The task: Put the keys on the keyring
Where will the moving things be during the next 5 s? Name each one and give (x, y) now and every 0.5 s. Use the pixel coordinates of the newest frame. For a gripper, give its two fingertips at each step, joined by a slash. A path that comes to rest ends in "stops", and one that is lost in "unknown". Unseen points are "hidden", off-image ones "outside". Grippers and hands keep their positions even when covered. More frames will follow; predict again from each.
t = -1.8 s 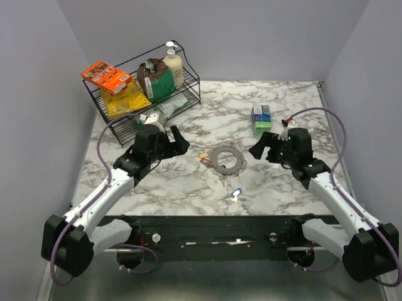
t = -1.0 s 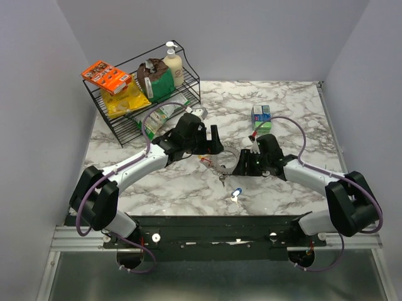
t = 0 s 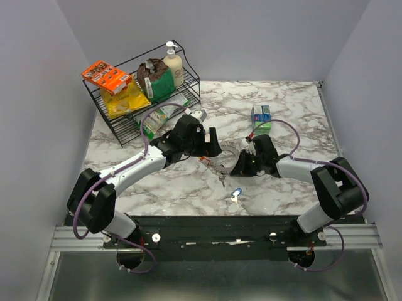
metal keyring disc with small rings and tagged keys: (226, 159) (224, 155) (222, 154) (216, 158) (207, 164) (205, 167) (204, 169) (202, 160) (203, 151) (209, 163) (210, 169)
robot's left gripper: (203, 150)/(221, 151) (202, 150)/(220, 151) (190, 140)/(208, 142) (179, 133)/(196, 143) (194, 141)/(202, 155) (201, 148)/(205, 156) (196, 142)/(199, 151) (195, 145)/(198, 154) (190, 140)/(194, 148) (187, 141)/(192, 148) (185, 143)/(192, 151)
robot's right gripper: (231, 173)/(233, 174) (231, 171)/(231, 171) (227, 148)/(227, 148) (214, 148)/(214, 148) (205, 151)/(205, 151) (206, 155)/(206, 155) (207, 156)/(207, 156) (205, 152)/(205, 152) (203, 139)/(203, 139) (218, 179)/(218, 179) (212, 180)/(223, 178)

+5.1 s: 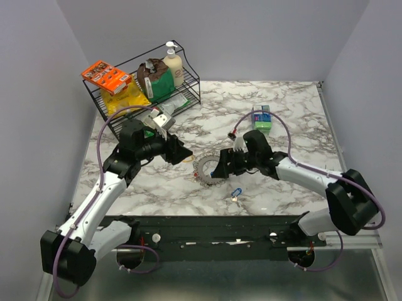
robot's left gripper: (184, 143)/(193, 151) (182, 149)/(191, 155) (188, 159)/(198, 164) (199, 160)/(208, 165) (203, 161)/(212, 166) (192, 155)/(203, 158) (204, 166)/(214, 171) (192, 167)/(202, 170) (210, 171)/(219, 176) (224, 166)/(232, 173) (225, 172)/(231, 179)
robot's right gripper: (212, 175)/(224, 172) (218, 169)/(232, 167) (226, 173)/(241, 173) (232, 169)/(244, 173) (230, 170)/(240, 173) (230, 168)/(240, 170) (230, 169)/(240, 171) (231, 171)/(240, 172) (231, 172)/(240, 173) (231, 173)/(240, 175) (243, 168)/(251, 173)

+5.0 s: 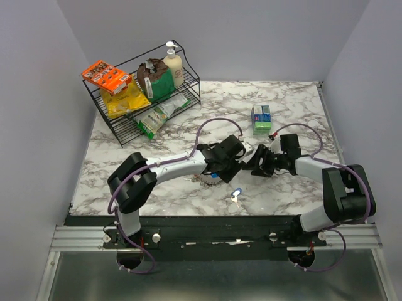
robot's left gripper: (225, 172)/(231, 179) (225, 176)/(230, 182) (225, 176)/(228, 179) (227, 176)/(227, 176) (220, 178)/(220, 178) (222, 176)/(222, 176) (217, 172)/(222, 177) (195, 153)/(206, 157) (186, 154)/(198, 154) (187, 156)/(199, 156) (187, 157)/(198, 157)
robot's right gripper: (243, 168)/(251, 173) (244, 167)/(251, 173) (243, 167)/(250, 173) (243, 167)/(249, 173) (243, 168)/(250, 173) (243, 169)/(250, 173) (240, 171)/(249, 174) (225, 177)/(234, 173) (218, 184)/(225, 179) (216, 183)/(221, 179) (218, 177)/(218, 177)

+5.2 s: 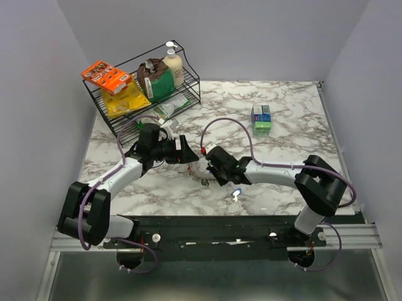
metal keyring disc with small rings and tagged keys: (204, 168) (201, 169) (201, 171) (202, 171) (203, 172) (203, 172) (203, 172) (202, 171) (203, 170) (200, 171) (201, 176)
robot's left gripper: (186, 157)/(198, 158) (186, 160)/(198, 160) (184, 161)/(196, 162) (185, 163)/(197, 163) (190, 162)/(202, 164) (190, 160)/(203, 162) (190, 160)/(203, 162) (191, 159)/(203, 161) (190, 156)/(203, 159) (191, 150)/(202, 157) (198, 152)/(202, 160)
robot's right gripper: (219, 177)/(219, 177) (213, 178)/(213, 178) (209, 184)/(211, 182) (210, 179)/(217, 175) (214, 190)/(219, 188) (211, 187)/(215, 186) (212, 188)/(215, 187) (211, 185)/(211, 185) (213, 174)/(213, 174) (207, 168)/(207, 168) (204, 167)/(204, 167)

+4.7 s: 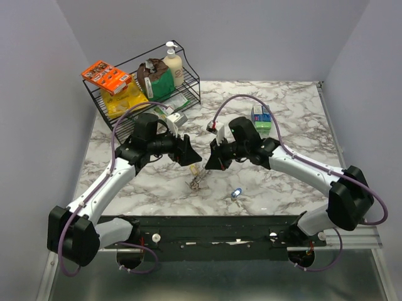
metal keyring disc with small rings and tagged keys: (200, 176) (202, 176) (203, 176) (205, 177) (208, 178) (213, 174) (214, 172) (213, 170) (212, 168) stops
robot's left gripper: (193, 150)/(202, 158) (200, 154)/(202, 161) (204, 161)/(205, 167) (206, 166)/(207, 168) (210, 169)/(210, 169) (213, 162)/(213, 162) (213, 160)/(213, 160) stops
robot's right gripper: (205, 167)/(205, 167) (205, 169)/(205, 169) (206, 169)/(206, 169) (206, 168)/(206, 168) (209, 170)/(209, 170) (212, 164)/(218, 155) (214, 158)/(221, 144) (216, 158)/(221, 145) (220, 165)/(219, 152) (216, 165)/(215, 155) (215, 164)/(214, 156)

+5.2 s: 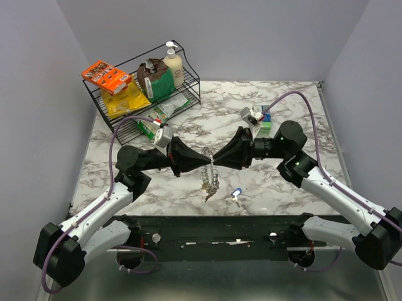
metal keyring disc with small rings and tagged keys: (209, 170) (210, 171) (213, 171) (215, 175) (215, 176) (215, 176) (216, 176) (215, 173) (214, 171) (210, 172) (208, 173)
robot's left gripper: (211, 160)/(211, 160) (211, 161)/(211, 161) (212, 160)/(212, 160) (209, 154)/(211, 168) (212, 152)/(214, 164) (213, 158)/(213, 166) (215, 163)/(215, 168) (216, 166)/(216, 166) (214, 164)/(214, 164) (210, 164)/(210, 164) (209, 163)/(209, 163)
robot's right gripper: (213, 162)/(213, 157) (212, 160)/(212, 160) (214, 161)/(214, 161) (216, 165)/(216, 165) (218, 166)/(218, 166) (217, 167)/(217, 167) (217, 166)/(217, 166) (217, 166)/(217, 166) (218, 165)/(219, 158) (222, 161)/(228, 145) (225, 159)/(236, 148)

